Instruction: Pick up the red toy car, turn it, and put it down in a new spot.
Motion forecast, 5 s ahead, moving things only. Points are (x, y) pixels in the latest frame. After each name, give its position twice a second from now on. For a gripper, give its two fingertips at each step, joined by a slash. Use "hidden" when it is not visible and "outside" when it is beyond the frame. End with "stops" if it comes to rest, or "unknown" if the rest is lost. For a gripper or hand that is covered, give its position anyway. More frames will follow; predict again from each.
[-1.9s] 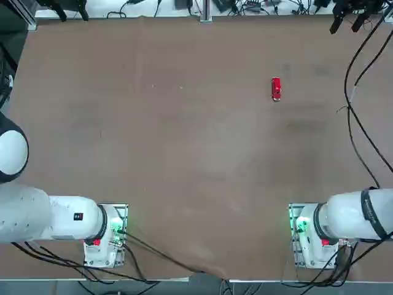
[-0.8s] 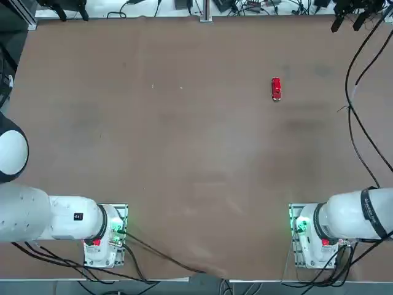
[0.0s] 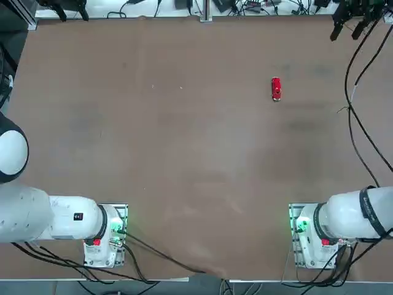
red toy car: (276, 89) (276, 89) (276, 89) (276, 89) (276, 89) (276, 89) (276, 89) (276, 89) (282, 84) (308, 55) (325, 40)
right gripper: (332, 40)/(355, 39) (309, 48)/(328, 48) (290, 58)/(306, 59) (275, 70)/(289, 72) (271, 79)/(285, 81) (271, 83)/(285, 86) (272, 86)/(284, 88) (272, 87)/(281, 88) (278, 82)/(287, 84) (303, 53)/(314, 55) (320, 36)/(331, 43)

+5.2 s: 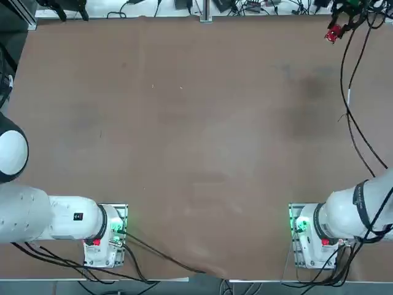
red toy car: (333, 33) (347, 42) (361, 50) (368, 57) (368, 62) (366, 62) stops
right gripper: (329, 28)/(340, 37) (344, 36)/(352, 46) (359, 45)/(365, 56) (367, 52)/(372, 63) (367, 57)/(372, 68) (366, 56)/(370, 68) (366, 56)/(370, 68) (365, 56)/(369, 68) (365, 56)/(369, 69) (366, 54)/(372, 70) (369, 53)/(379, 69)

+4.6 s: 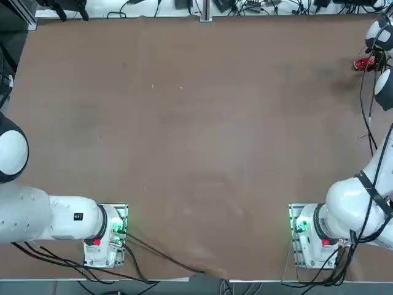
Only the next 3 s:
right gripper: (366, 53)/(373, 71) (370, 52)/(381, 69) (377, 49)/(389, 64) (375, 35)/(391, 48) (358, 19)/(379, 25) (340, 14)/(363, 14) (333, 27)/(356, 26)

